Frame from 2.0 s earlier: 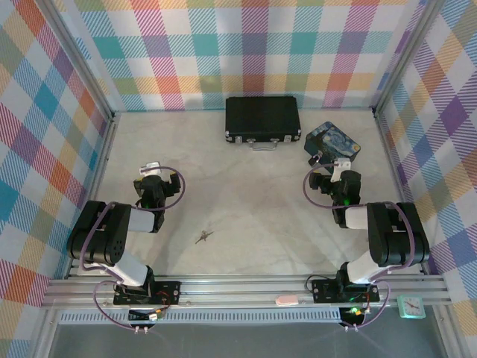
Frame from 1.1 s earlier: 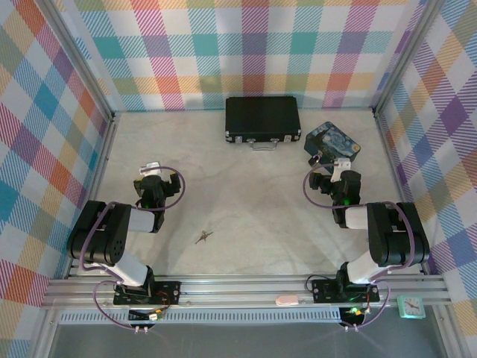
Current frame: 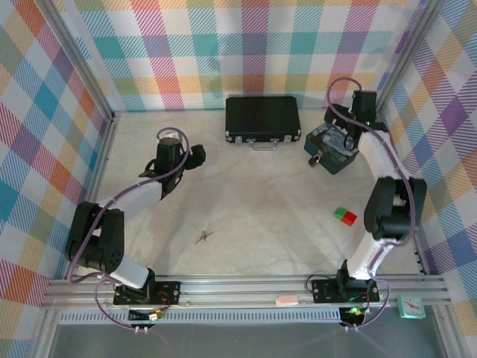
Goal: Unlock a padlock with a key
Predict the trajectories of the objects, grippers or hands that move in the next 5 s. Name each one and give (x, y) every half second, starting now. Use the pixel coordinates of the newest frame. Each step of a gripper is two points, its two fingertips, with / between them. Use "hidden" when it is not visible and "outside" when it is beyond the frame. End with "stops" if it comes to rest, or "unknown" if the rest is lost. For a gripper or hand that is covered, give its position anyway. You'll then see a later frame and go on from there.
blue painted tin box: (332, 148) (330, 148) (312, 158) (287, 172) (269, 177) (257, 173) (244, 170) stops
small black padlock: (315, 160) (313, 160) (293, 169) (271, 186) (255, 195) (250, 193) (244, 191) stops
robot's left gripper: (177, 152)/(199, 148) (182, 167)/(203, 163) (183, 160)/(204, 155) (185, 163)/(206, 157) (197, 167)/(218, 162) (196, 167)/(217, 162) (186, 164)/(209, 158) (167, 170)/(187, 158) (147, 180)/(166, 164) (145, 180)/(163, 164) (140, 183)/(158, 166)
robot's right gripper: (335, 111)/(360, 119) (329, 124)/(350, 132) (310, 142)/(328, 145) (278, 157)/(296, 154) (286, 163)/(311, 166) (275, 177)/(291, 182) (258, 166)/(269, 166) (235, 171)/(252, 163) (199, 231)/(211, 219) (198, 232)/(207, 223) (205, 232)/(208, 228)

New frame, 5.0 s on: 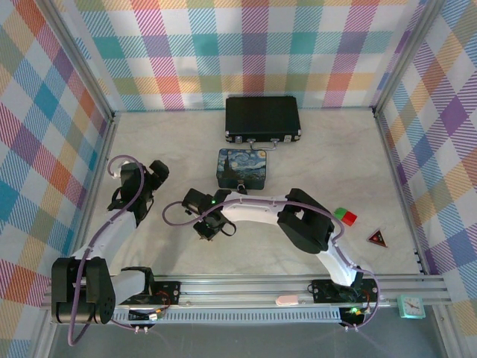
small keys on a ring: (206, 237) (231, 226) (241, 194) hidden (264, 220) (262, 223) (261, 224) (261, 224) (260, 225) hidden (265, 216)
robot's left gripper: (140, 183)/(158, 166) (157, 180)/(174, 165) (196, 170)/(209, 157) (217, 164)/(226, 152) (216, 164)/(227, 152) (218, 166)/(230, 154) (218, 166)/(231, 153) (215, 164)/(228, 152) stops
robot's right gripper: (205, 232)/(208, 229) (229, 222)/(230, 222) (240, 184)/(240, 184) (245, 166)/(246, 166) (257, 213)/(257, 213) (261, 218)/(275, 216) (255, 219)/(268, 216) (241, 221)/(253, 216) (250, 221)/(260, 216) (258, 223)/(264, 221) (263, 215)/(264, 214)

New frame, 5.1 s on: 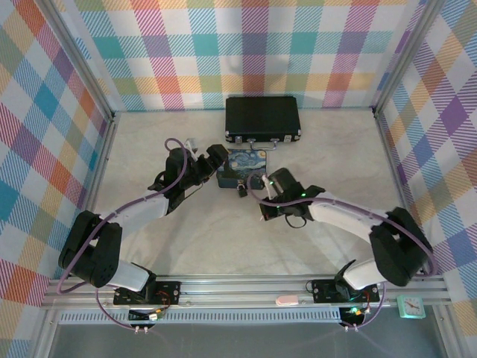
small keys on a ring: (265, 216) (249, 181) (245, 174) (243, 171) (248, 161) (247, 154) (246, 152) (247, 152) (245, 157) (243, 159) (242, 160)
robot's left gripper: (214, 161)/(226, 149) (230, 156)/(237, 148) (240, 157)/(245, 152) (245, 154)/(245, 154) (247, 146)/(247, 146) (248, 141)/(248, 141) (249, 140)/(249, 140) (240, 145)/(246, 140) (237, 151)/(242, 144) stops
robot's right gripper: (262, 208)/(263, 207) (253, 180)/(253, 180) (248, 168)/(248, 168) (245, 165)/(245, 165) (253, 153)/(258, 151) (248, 154)/(251, 153) (247, 155)/(248, 154) (251, 159)/(251, 159) (247, 161)/(248, 160) stops

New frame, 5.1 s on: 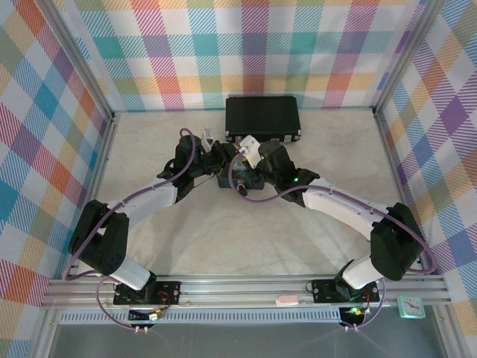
small keys on a ring: (241, 160) (243, 150) (241, 140) (240, 150) (236, 159) (232, 168) (234, 163) (237, 154) stops
robot's left gripper: (240, 149)/(241, 149) (240, 141)/(240, 141) (240, 128)/(240, 128) (239, 135)/(239, 135) (237, 149)/(238, 149) (231, 163)/(231, 163) (232, 148)/(232, 148) (232, 140)/(232, 140) stops
robot's right gripper: (245, 157)/(246, 156) (247, 153)/(258, 146) (256, 142)/(264, 139) (250, 141)/(256, 138) (250, 145)/(257, 143) (251, 148)/(259, 146) (248, 151)/(253, 149) (244, 151)/(246, 150) (241, 152)/(243, 150) (237, 150)/(238, 149) (236, 147)/(236, 147)

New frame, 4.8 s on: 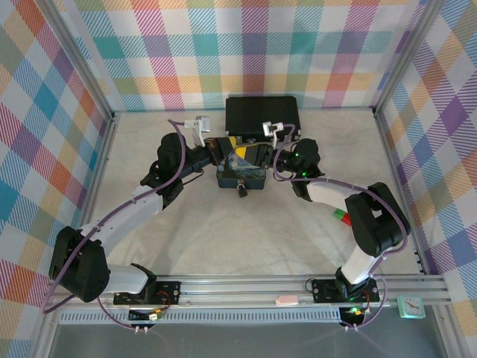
blue painted tin box: (241, 169) (241, 169) (241, 169) (241, 169) (241, 169) (238, 167) (231, 166) (215, 169) (215, 162) stops
small black padlock: (242, 190) (242, 190) (242, 190) (242, 190) hidden hidden hidden hidden (227, 179) stops
small keys on a ring: (237, 151) (235, 151) (236, 164) (256, 174) hidden hidden hidden (253, 190) (241, 189) (236, 189) (235, 187)
robot's left gripper: (234, 137)/(234, 137) (233, 138)/(233, 138) (214, 148)/(227, 144) (230, 185)/(245, 185) (236, 189)/(250, 191) (239, 188)/(247, 189) (239, 189)/(241, 189) (229, 185)/(231, 185) (227, 176)/(228, 175) stops
robot's right gripper: (236, 149)/(237, 148) (235, 147)/(235, 147) (238, 159)/(238, 159) (264, 171)/(264, 171) (277, 175)/(277, 175) (278, 176)/(278, 175) (277, 177)/(277, 177) (257, 189)/(257, 189) (244, 188)/(244, 188) (239, 189)/(239, 189) (236, 185)/(236, 185)

